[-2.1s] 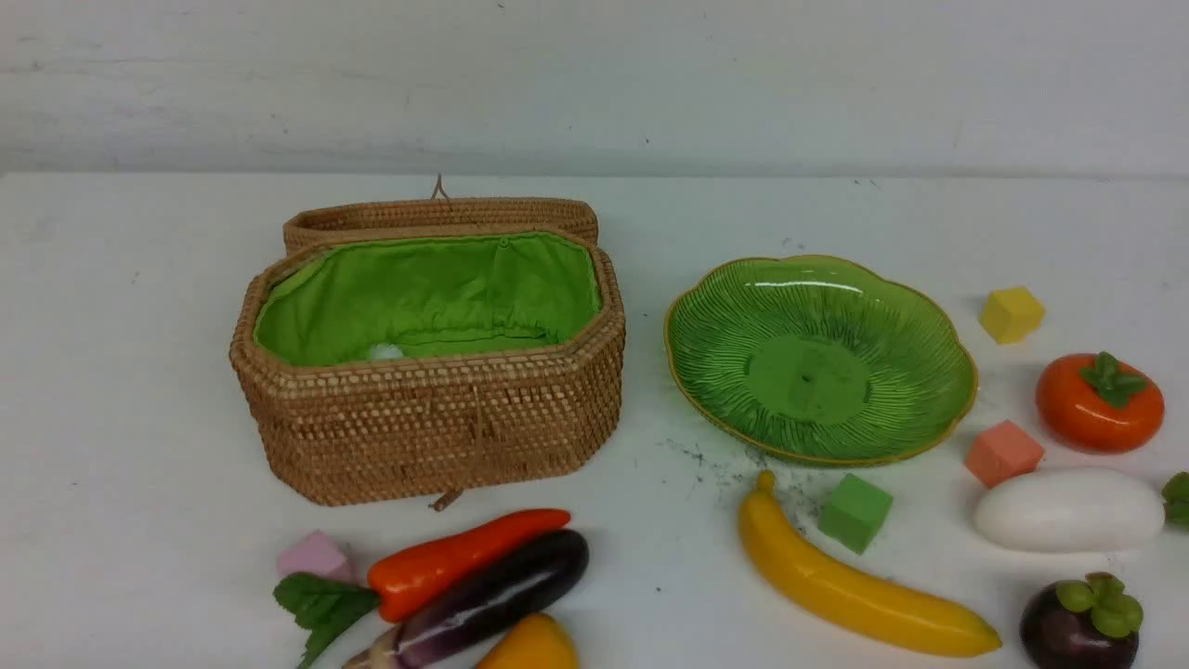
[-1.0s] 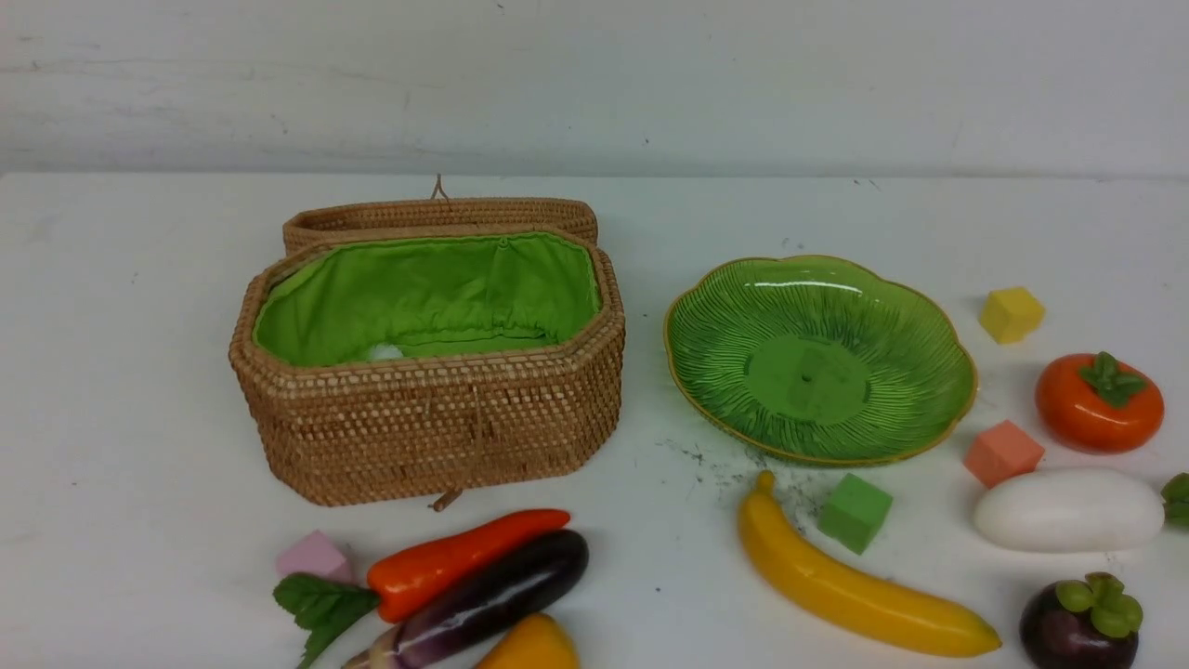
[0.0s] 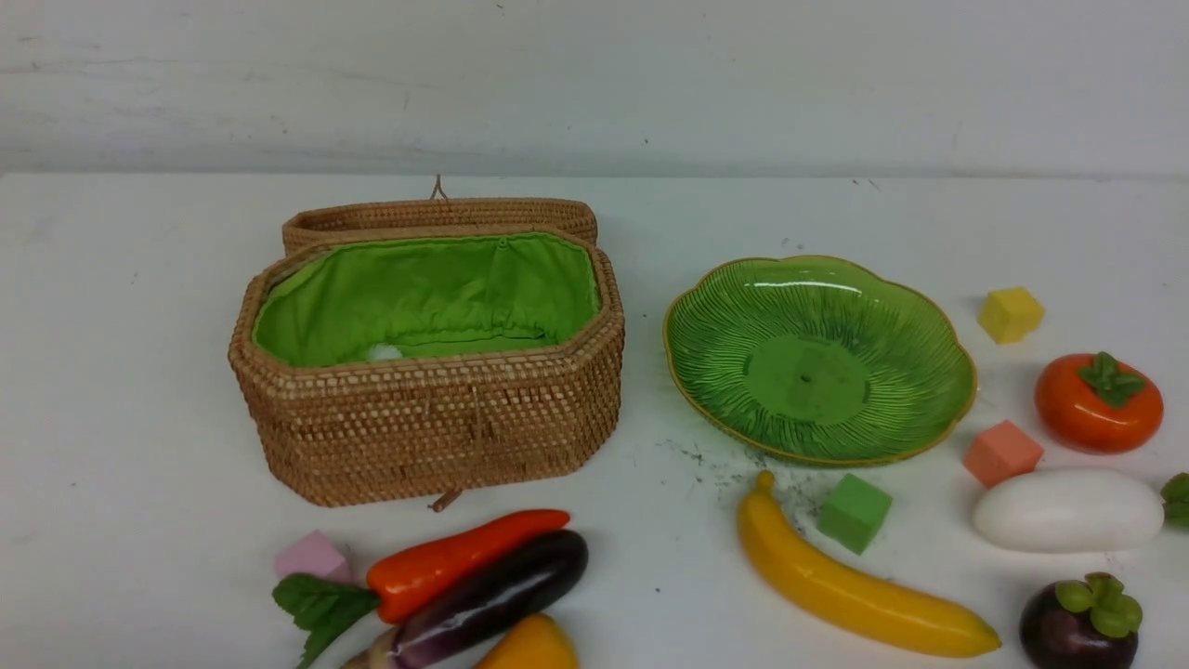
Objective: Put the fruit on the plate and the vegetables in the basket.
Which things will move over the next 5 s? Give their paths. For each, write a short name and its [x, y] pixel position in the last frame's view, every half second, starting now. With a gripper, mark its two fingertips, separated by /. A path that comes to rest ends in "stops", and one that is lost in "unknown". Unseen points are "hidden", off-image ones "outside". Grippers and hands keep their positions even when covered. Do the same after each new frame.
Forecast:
orange mango: [522, 662] [522, 662] [522, 662] [522, 662] hidden hidden hidden [816, 370] [808, 379] [796, 394] [788, 366]
robot's left gripper: outside outside outside outside [409, 650]/outside outside outside [748, 414]/[850, 464] [775, 325]/[862, 342] [754, 356]/[842, 373] [740, 356]/[824, 382]

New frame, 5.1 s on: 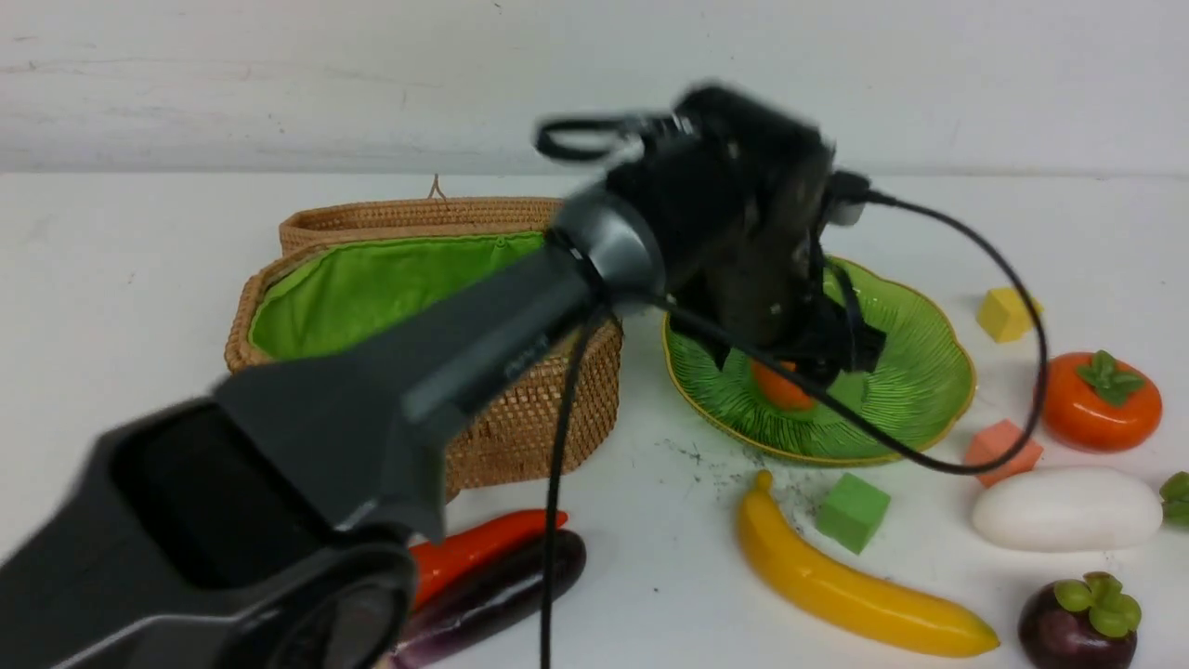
purple eggplant: [481, 600] [481, 600] [481, 600] [481, 600] [481, 600] [483, 601] [495, 607] [540, 640] [560, 657] [562, 593] [444, 262]
robot's left gripper: [740, 349]/[820, 379] [636, 189]/[716, 225] [385, 569]/[444, 633] [308, 665]/outside [364, 623]/outside [438, 577]/[499, 648] [468, 608]/outside [509, 663]/outside outside [517, 644]/outside [396, 257]/[415, 304]

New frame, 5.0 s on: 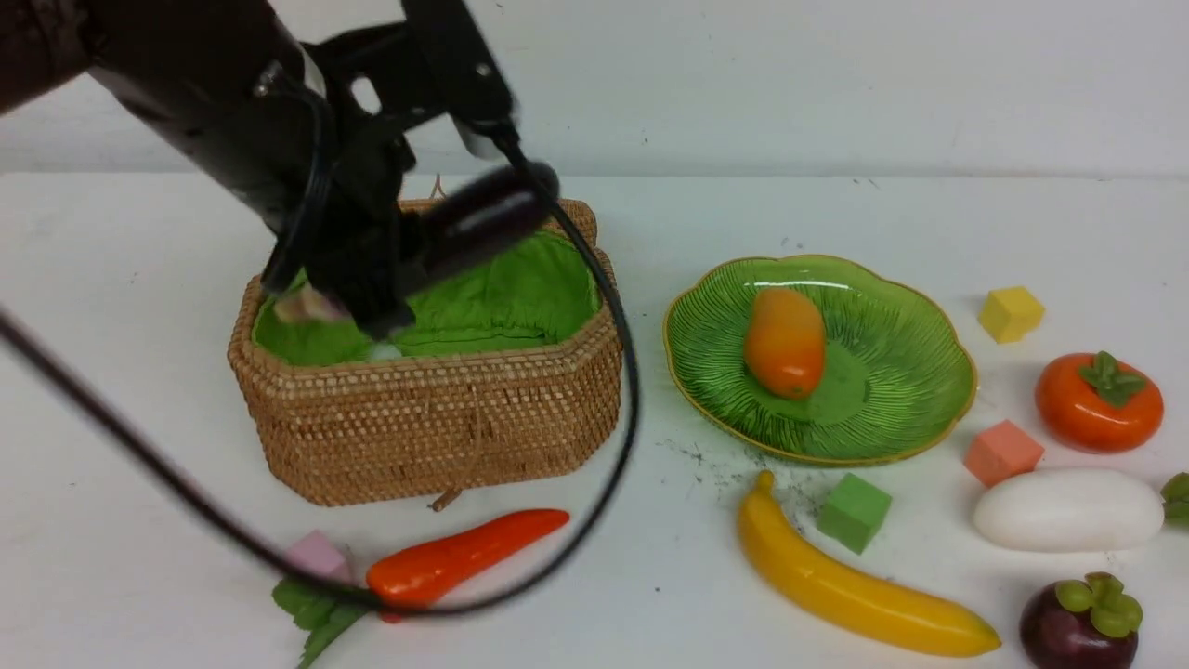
purple eggplant: [437, 240] [444, 262] [455, 358] [457, 382] [457, 381] [457, 381] [457, 381] [457, 381] hidden hidden [457, 381]
orange carrot with green leaves: [414, 578] [414, 578] [414, 578] [414, 578] [414, 578] [414, 578] [414, 584] [466, 623] [445, 426] [429, 364] [422, 347]
robot's left gripper: [390, 239]/[410, 286] [413, 264]/[424, 304] [411, 289]/[443, 368] [435, 259]/[480, 327] [408, 504]/[448, 563] [424, 541]/[471, 623] [438, 545]/[480, 621] [467, 611]/[494, 662] [459, 454]/[468, 516] [419, 260]/[429, 318] [409, 282]/[430, 376]

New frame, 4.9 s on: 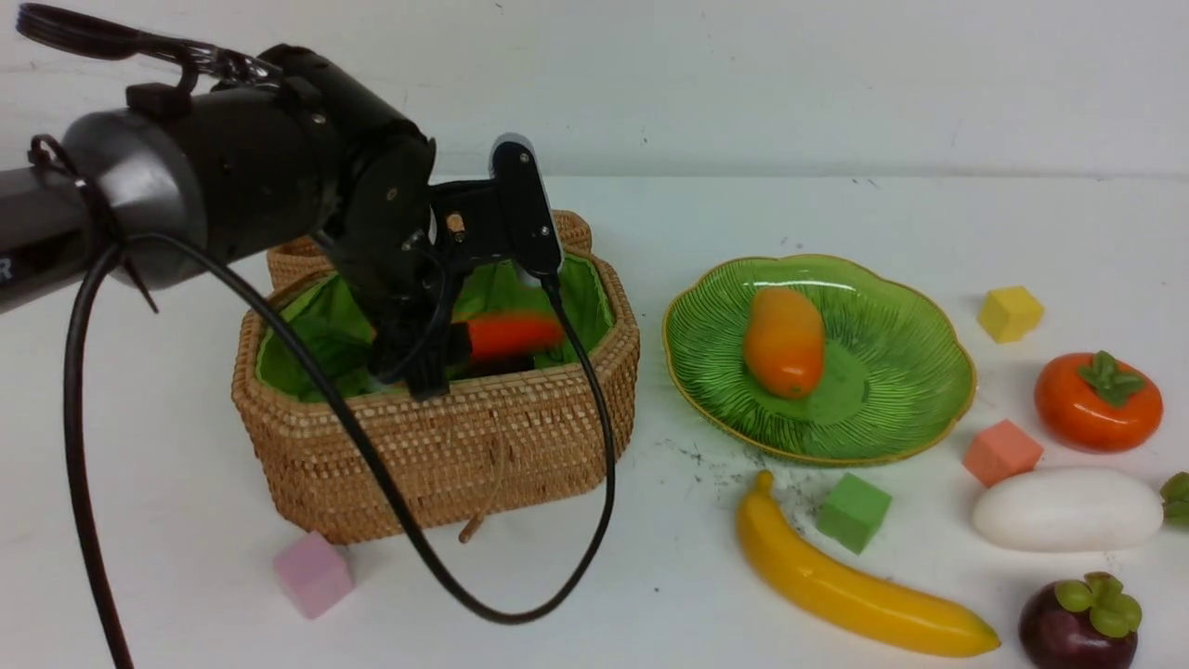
robot's left gripper: [423, 280]/[439, 358] [360, 156]/[411, 241] [89, 532]/[91, 533] outside [103, 512]/[103, 512] outside outside stops

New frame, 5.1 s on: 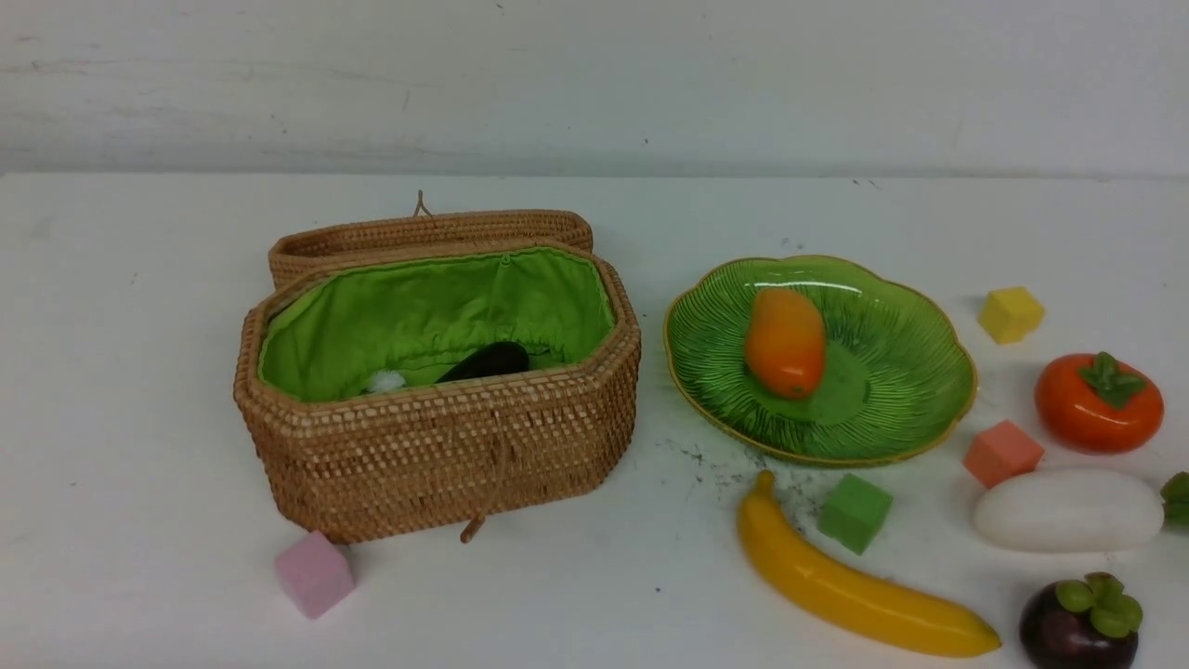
orange mango: [786, 342] [786, 342] [786, 342] [786, 342] [786, 342] [786, 342] [812, 343] [844, 345] [855, 345] [843, 342] [835, 340]
yellow banana: [847, 587] [847, 587] [847, 587] [842, 594] [829, 577] [782, 346] [755, 321] [736, 360] [751, 373] [771, 379] [771, 379]
robot's right gripper: outside [1098, 551]/[1138, 538] [901, 652]/[952, 576] outside/[906, 620] outside/[888, 639] [822, 368]/[844, 337] [725, 408]/[757, 400] [703, 423]/[763, 413] [803, 349]/[869, 335] [1054, 430]/[1149, 449] [1056, 625]/[1154, 641]

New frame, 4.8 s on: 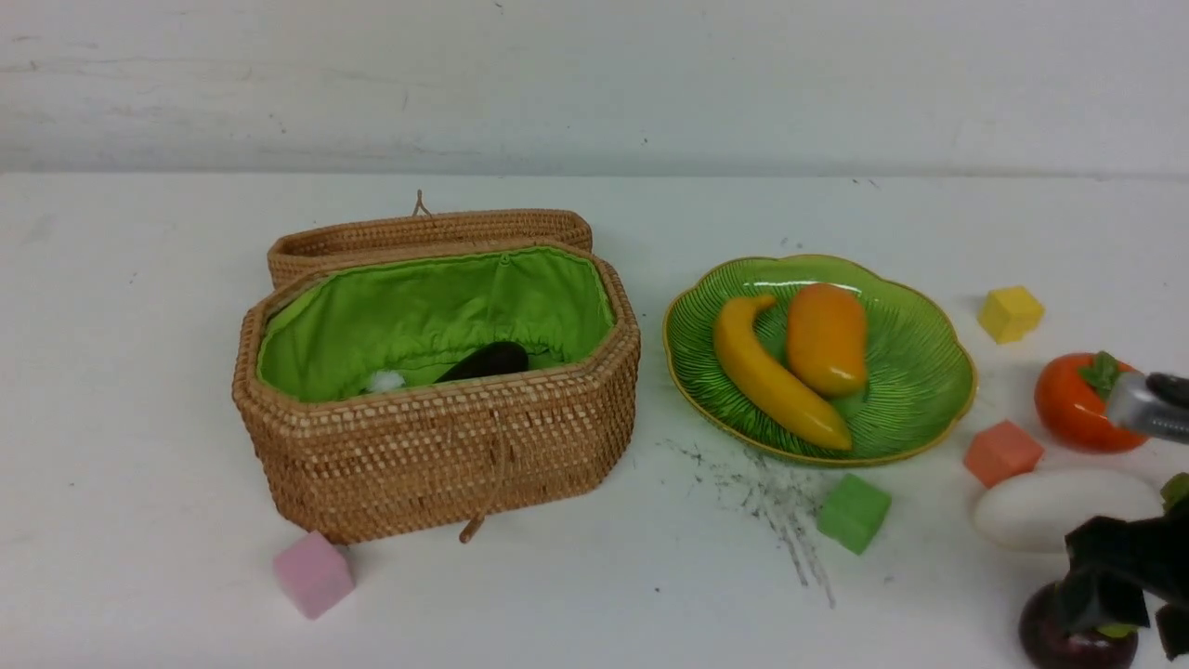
dark purple mangosteen: [1081, 626] [1091, 619] [1031, 550] [973, 292] [923, 345] [894, 359] [908, 363] stops
white radish with green leaves: [1089, 509] [1089, 509] [1089, 509] [1089, 509] [1089, 509] [1089, 509] [1089, 509] [1089, 509] [1095, 528] [984, 440] [792, 273]
robot's right gripper: [1058, 610]/[1157, 628] [1050, 629]/[1142, 644] [1000, 562]/[1078, 571] [945, 299]/[1012, 304] [900, 356]/[961, 359] [897, 335]/[961, 338] [1060, 363]/[1158, 408] [1106, 431]/[1152, 517] [1062, 508]/[1116, 581] [1070, 440]/[1148, 504] [749, 205]/[832, 212]

